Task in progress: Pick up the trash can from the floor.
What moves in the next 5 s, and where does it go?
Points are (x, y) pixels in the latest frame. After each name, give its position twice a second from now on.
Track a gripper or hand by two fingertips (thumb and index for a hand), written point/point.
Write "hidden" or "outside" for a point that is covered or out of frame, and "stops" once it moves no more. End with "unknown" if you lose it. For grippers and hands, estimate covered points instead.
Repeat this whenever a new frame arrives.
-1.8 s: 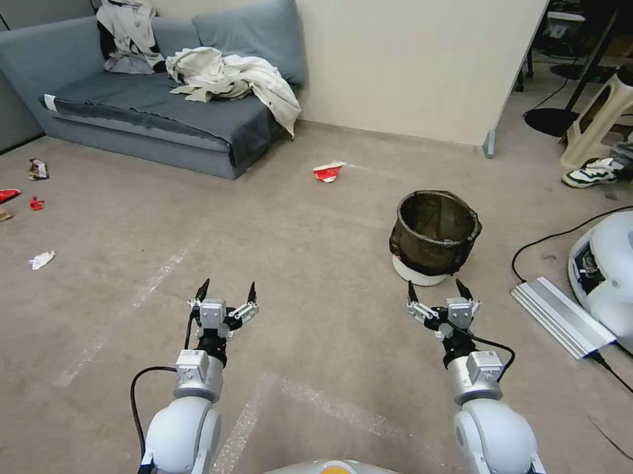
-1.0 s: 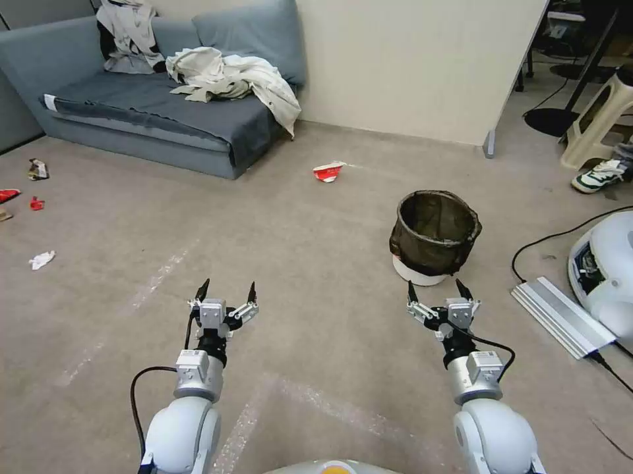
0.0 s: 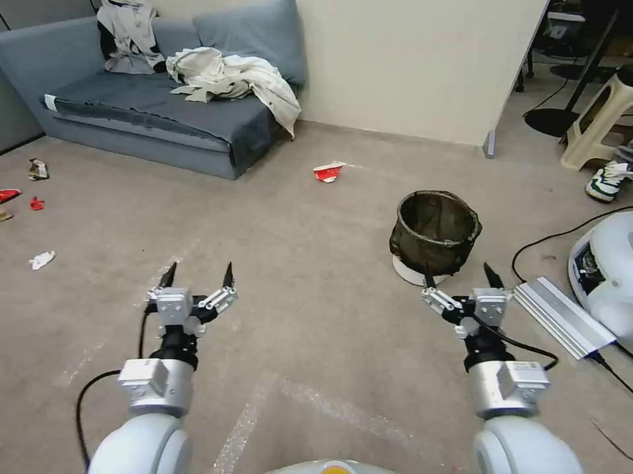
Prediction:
trash can with dark liner: (433, 238) (433, 238) (433, 238) (428, 237) (387, 229) (327, 225) (312, 226) (310, 235) (309, 253) (308, 277) (308, 302)
human hand: outside outside outside outside outside outside outside (500, 9)/(506, 17) (505, 11)/(512, 19) (512, 12)/(519, 20) (520, 12)/(526, 21)
robot's left gripper: (178, 264)/(233, 263) (153, 256)/(216, 253) (153, 258)/(216, 254) (153, 259)/(216, 257) (152, 258)/(216, 256) (148, 256)/(212, 252) (145, 255)/(210, 250) (147, 254)/(211, 250) (147, 254)/(212, 250) (149, 255)/(213, 251) (154, 255)/(217, 252)
robot's right gripper: (483, 261)/(426, 260) (503, 259)/(438, 257) (499, 260)/(435, 258) (499, 261)/(436, 259) (499, 260)/(436, 259) (499, 259)/(436, 258) (500, 261)/(436, 259) (501, 261)/(437, 259) (501, 262)/(437, 260) (498, 263)/(435, 262) (496, 264)/(434, 262)

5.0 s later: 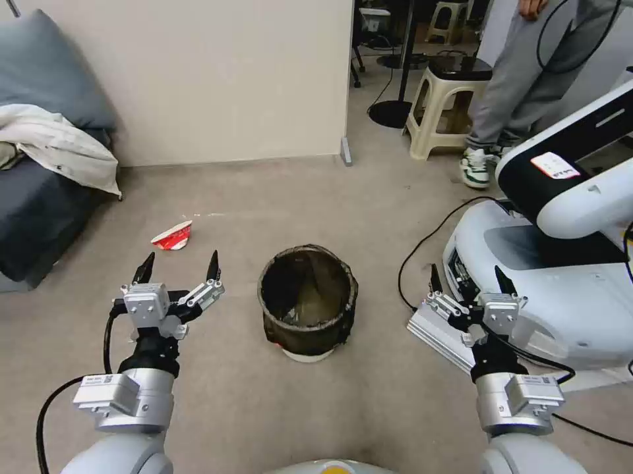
human hand: (520, 12)/(526, 21) (519, 24)/(524, 32) (510, 31)/(515, 39) (510, 31)/(515, 40) (512, 33)/(518, 41) (529, 30)/(535, 38) (550, 24)/(557, 32) (559, 23)/(566, 31) (561, 22)/(568, 30) (572, 26)/(579, 34) (575, 24)/(582, 32)
robot's left gripper: (154, 255)/(217, 252) (178, 251)/(235, 253) (217, 255)/(264, 261) (248, 274)/(291, 280) (252, 282)/(293, 287) (249, 284)/(288, 286) (255, 291)/(293, 292) (253, 289)/(290, 290) (248, 288)/(284, 288) (259, 292)/(284, 293) (270, 293)/(276, 293)
robot's right gripper: (496, 264)/(434, 262) (497, 263)/(435, 261) (494, 267)/(435, 263) (489, 273)/(431, 270) (487, 277)/(430, 274) (482, 281)/(427, 280) (478, 284)/(424, 283) stops

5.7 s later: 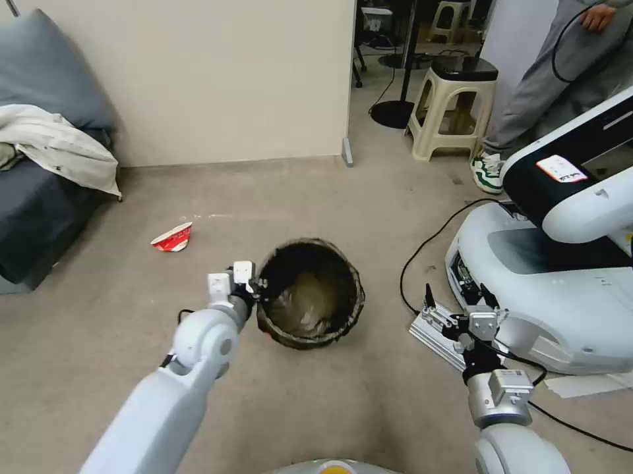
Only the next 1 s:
trash can with dark liner: (310, 293) (311, 278) (312, 273)
robot's left gripper: (265, 273)/(266, 273) (260, 252)/(260, 252) (264, 240)/(264, 240)

